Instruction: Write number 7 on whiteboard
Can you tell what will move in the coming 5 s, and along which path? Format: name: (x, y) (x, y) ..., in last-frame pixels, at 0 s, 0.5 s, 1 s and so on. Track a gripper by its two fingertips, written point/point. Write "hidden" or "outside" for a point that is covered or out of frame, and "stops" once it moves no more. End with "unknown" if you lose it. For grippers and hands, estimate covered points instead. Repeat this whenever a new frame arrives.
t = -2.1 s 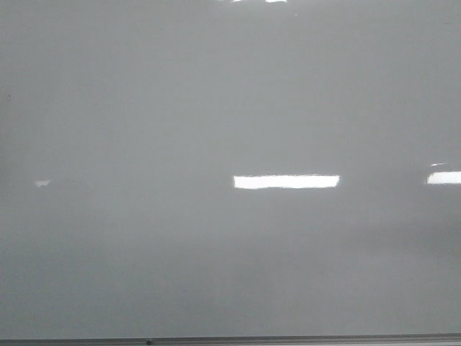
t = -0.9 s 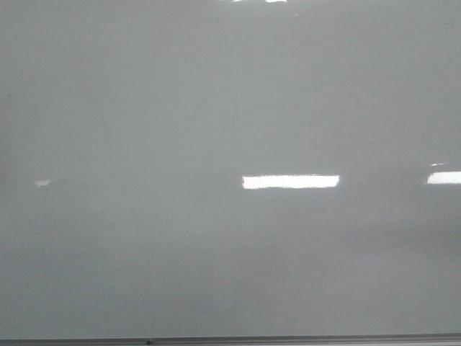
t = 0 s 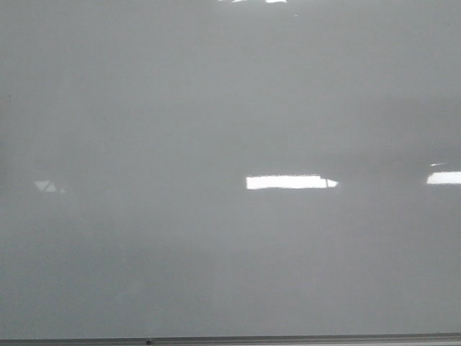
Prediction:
whiteboard marker with taped red piece: hidden hidden hidden hidden hidden hidden hidden (52, 61) (37, 25) (41, 21) (122, 47)
robot's left gripper: outside outside outside outside outside outside outside (80, 136)/(82, 150) (78, 113)/(79, 128) (86, 99)/(88, 113) (90, 32)/(108, 78)
robot's right gripper: outside outside outside outside outside outside outside (385, 9)/(390, 21) outside outside outside

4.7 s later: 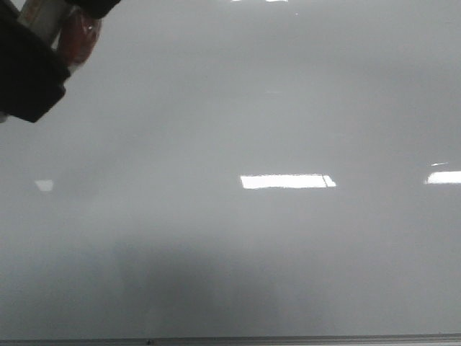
whiteboard marker with taped red piece: (43, 18) (168, 64) (267, 52) (178, 35) (200, 30) (248, 73) (159, 101) (70, 130) (34, 122) (18, 107) (18, 99)
robot's left gripper: (87, 98)/(90, 114) outside outside outside outside outside outside outside (17, 174)/(16, 234) (14, 191)/(13, 215) (14, 194)/(13, 210)
robot's right gripper: outside (167, 20)/(181, 23) (280, 15)/(296, 19) (179, 9)/(194, 12) (206, 6)/(220, 10) (256, 46)/(269, 49) (208, 97)/(220, 98) (80, 120)/(96, 110) outside/(24, 90) outside/(15, 81) outside/(12, 55)

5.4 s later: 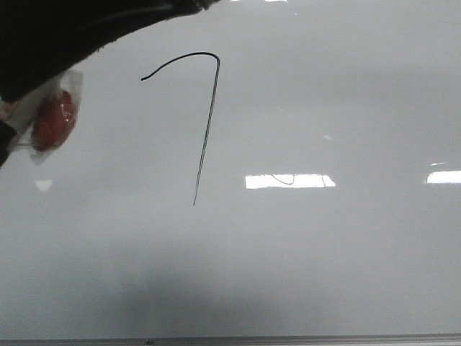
robot's left gripper: (19, 187)/(19, 203) outside outside outside outside outside outside stops
robot's right gripper: outside/(39, 32) outside outside outside outside outside stops

